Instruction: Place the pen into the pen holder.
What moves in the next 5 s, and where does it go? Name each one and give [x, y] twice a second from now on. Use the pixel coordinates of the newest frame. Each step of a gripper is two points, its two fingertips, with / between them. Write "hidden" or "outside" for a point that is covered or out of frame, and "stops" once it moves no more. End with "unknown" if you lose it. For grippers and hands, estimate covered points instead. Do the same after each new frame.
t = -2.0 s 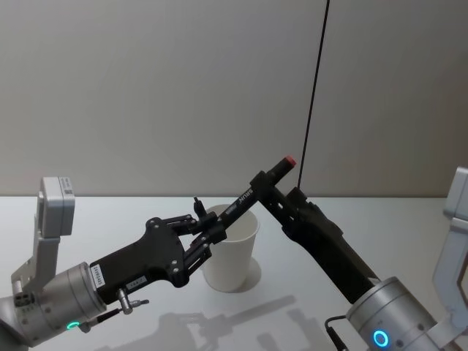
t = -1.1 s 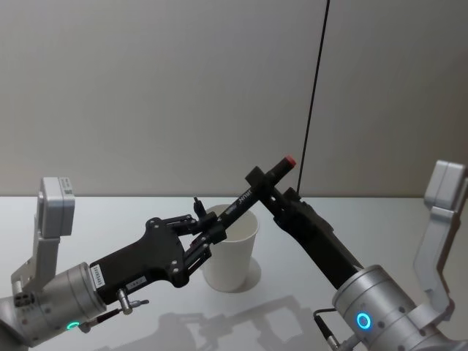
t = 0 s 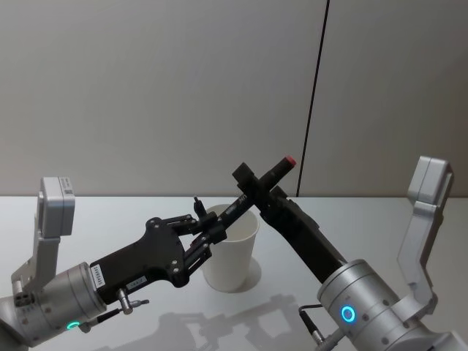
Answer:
black marker pen with red ends: [243, 203] [243, 203] [243, 203] [242, 202] [242, 202] [242, 201] [248, 192] [266, 174] [276, 165] [268, 165] [257, 169]
robot's left gripper: [217, 215]/[222, 224] [217, 216]/[222, 224] [217, 215]/[222, 224] [217, 216]/[222, 224] [216, 212]/[226, 227] [211, 202]/[234, 237] [208, 200]/[235, 241] stops
robot's right gripper: [244, 166]/[277, 186] [243, 164]/[277, 185] [248, 166]/[271, 180] [257, 172]/[265, 176] [257, 172]/[265, 177] [257, 172]/[265, 177] [255, 163]/[263, 166] [277, 144]/[286, 146] [290, 134]/[300, 135] [274, 136]/[284, 135] [254, 146]/[264, 143]

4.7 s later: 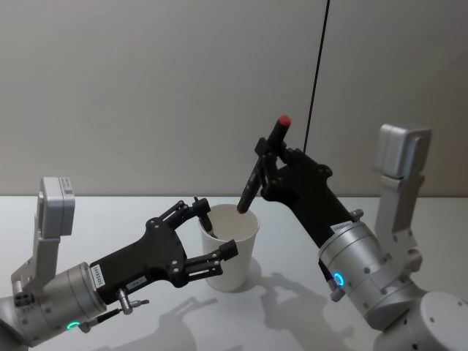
black marker pen with red ends: [264, 165] [253, 173] [242, 181] [235, 193] [233, 210] [231, 227] stops
robot's left gripper: [208, 200]/[235, 241] [208, 200]/[235, 241] [208, 200]/[235, 241] [208, 200]/[235, 241] [208, 200]/[235, 241] [208, 200]/[235, 241] [208, 200]/[235, 241] [206, 200]/[234, 241] [193, 205]/[227, 240] [172, 208]/[211, 239] [147, 210]/[190, 237]
robot's right gripper: [264, 139]/[275, 137] [247, 151]/[258, 148] [235, 161]/[246, 158] [225, 166]/[244, 159] [212, 170]/[254, 156] [218, 152]/[269, 140] [245, 129]/[298, 122] [261, 148]/[313, 141] [287, 223]/[336, 209] [294, 241]/[341, 226] [294, 241]/[341, 226]

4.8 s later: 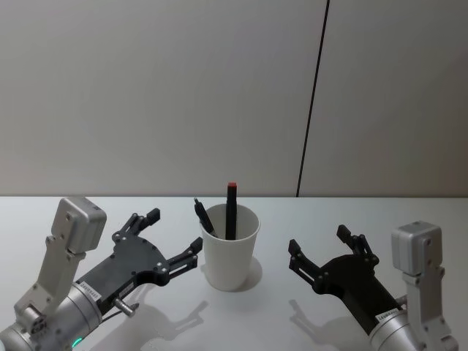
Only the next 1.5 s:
robot's left gripper: [158, 209]/[199, 238] [129, 210]/[174, 235] [106, 209]/[154, 232] [105, 209]/[154, 233]

